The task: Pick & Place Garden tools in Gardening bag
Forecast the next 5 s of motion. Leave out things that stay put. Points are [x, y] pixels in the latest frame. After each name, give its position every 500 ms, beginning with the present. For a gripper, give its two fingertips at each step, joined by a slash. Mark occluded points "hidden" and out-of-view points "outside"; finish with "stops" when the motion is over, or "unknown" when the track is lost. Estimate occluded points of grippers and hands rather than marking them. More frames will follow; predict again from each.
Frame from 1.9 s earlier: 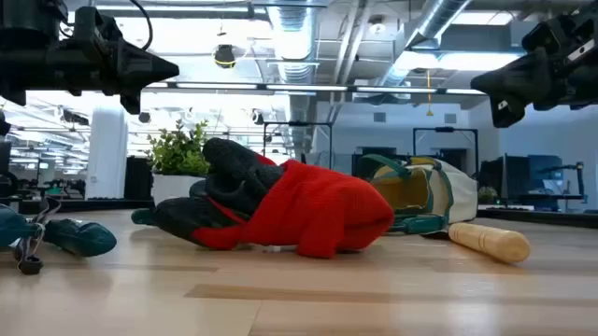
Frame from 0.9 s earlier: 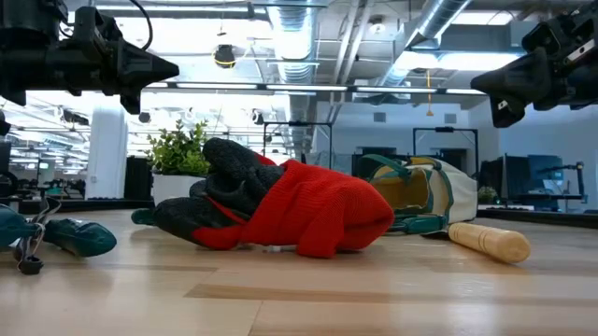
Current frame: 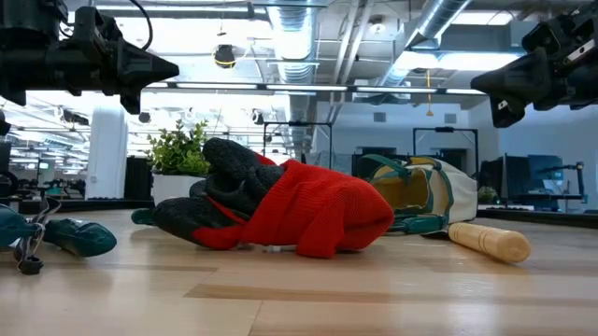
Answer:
robot's left gripper: [180, 72]/[180, 71] [180, 72]/[180, 71] [180, 72]/[180, 71] [180, 72]/[180, 71] [180, 71]/[180, 71] [180, 71]/[180, 70] [179, 48]/[179, 47] [205, 61]/[205, 61] [216, 48]/[216, 47] [216, 46]/[216, 46] [215, 42]/[215, 42]
robot's right gripper: [469, 84]/[469, 84] [469, 84]/[469, 84] [469, 85]/[469, 85] [469, 85]/[469, 85] [469, 84]/[469, 85] [469, 84]/[469, 84] [469, 72]/[469, 72] [465, 62]/[465, 62] [444, 48]/[444, 48] [390, 56]/[390, 56] [344, 86]/[344, 86]

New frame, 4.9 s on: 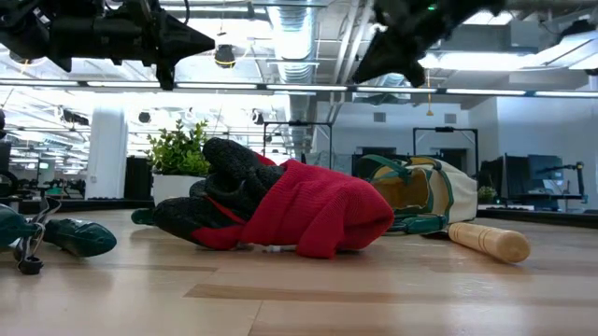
beige and green gardening bag: [420, 191] [420, 191] [420, 191] [420, 191] [420, 191] [420, 191] [417, 191] [399, 186] [358, 175] [310, 163] [318, 168]
robot's left gripper: [215, 43]/[215, 43] [215, 43]/[215, 42] [215, 43]/[215, 42] [215, 43]/[215, 43] [215, 43]/[215, 43] [212, 60]/[212, 60] stops
robot's right gripper: [351, 81]/[351, 81] [354, 123]/[354, 123] [361, 138]/[361, 138] [356, 147]/[372, 148] [349, 150]/[367, 152] [363, 183]/[377, 180] [365, 166]/[370, 165] [354, 156]/[354, 156] [327, 112]/[327, 113] [307, 83]/[307, 83] [319, 123]/[319, 123]

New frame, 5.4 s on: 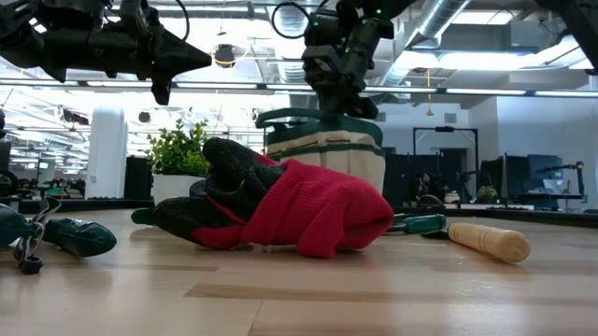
robot's right gripper: [324, 130]/[324, 130] [324, 131]/[326, 133] [335, 126]/[340, 131] [331, 109]/[338, 117] [366, 118]/[375, 127] [368, 109]/[370, 112] [355, 51]/[356, 51] [365, 8]/[365, 8] outside outside outside

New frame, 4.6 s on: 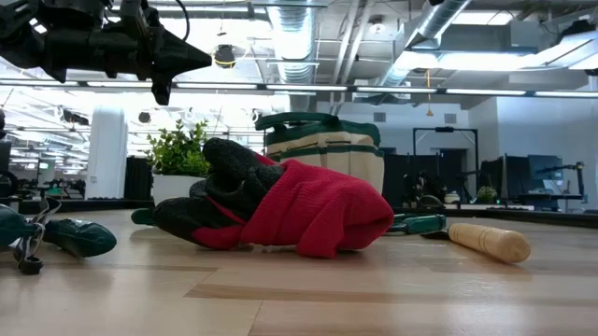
robot's right gripper: outside outside outside outside outside [383, 6]/[383, 6] [388, 80]/[388, 80] [389, 144]/[389, 144] [419, 197]/[419, 197] [421, 198]/[418, 198] [409, 194]/[401, 194]

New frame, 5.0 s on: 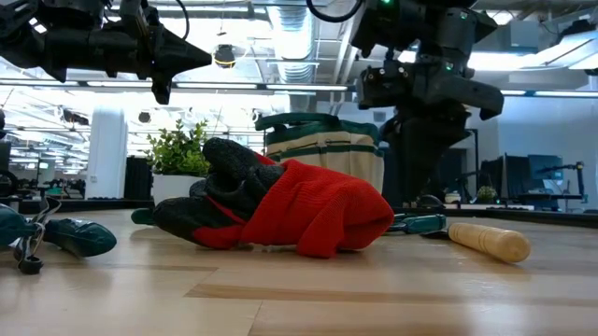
green-handled pruning snips: [405, 224] [405, 224] [400, 224] [396, 225] [400, 224] [399, 225] [393, 225] [395, 208] [399, 187] [395, 149] [360, 42]
wooden-handled garden trowel: [477, 241] [477, 241] [477, 241] [477, 241] [477, 241] [477, 241] [482, 241] [474, 240] [464, 239] [455, 238] [455, 238]
robot's right gripper: [409, 194]/[401, 194] [424, 216]/[416, 214] [416, 214]/[407, 212] [413, 217]/[404, 215] [426, 216]/[412, 214] [425, 226]/[412, 222] [418, 235]/[407, 231] [415, 234]/[414, 233] [419, 217]/[417, 217] [392, 153]/[391, 153] [361, 35]/[360, 36]

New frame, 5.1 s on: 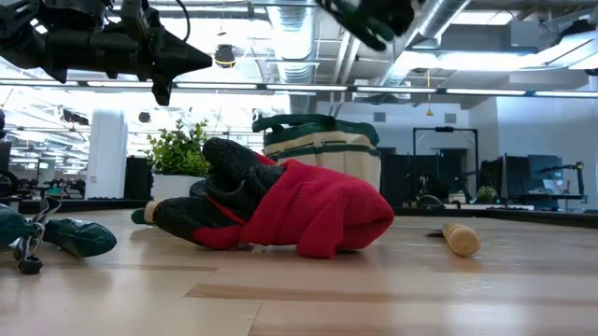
green-handled pruning snips: [353, 21] [359, 2] [342, 32] [318, 80] [313, 114] hidden hidden hidden hidden hidden hidden
robot's right gripper: [354, 17]/[354, 19] outside [330, 21]/[331, 22] [316, 85]/[317, 85] [311, 115]/[312, 116] [321, 135]/[322, 136] [332, 142]/[333, 143] [331, 159]/[332, 160] [331, 159]/[335, 161] [327, 157]/[337, 163] [317, 129]/[330, 138]

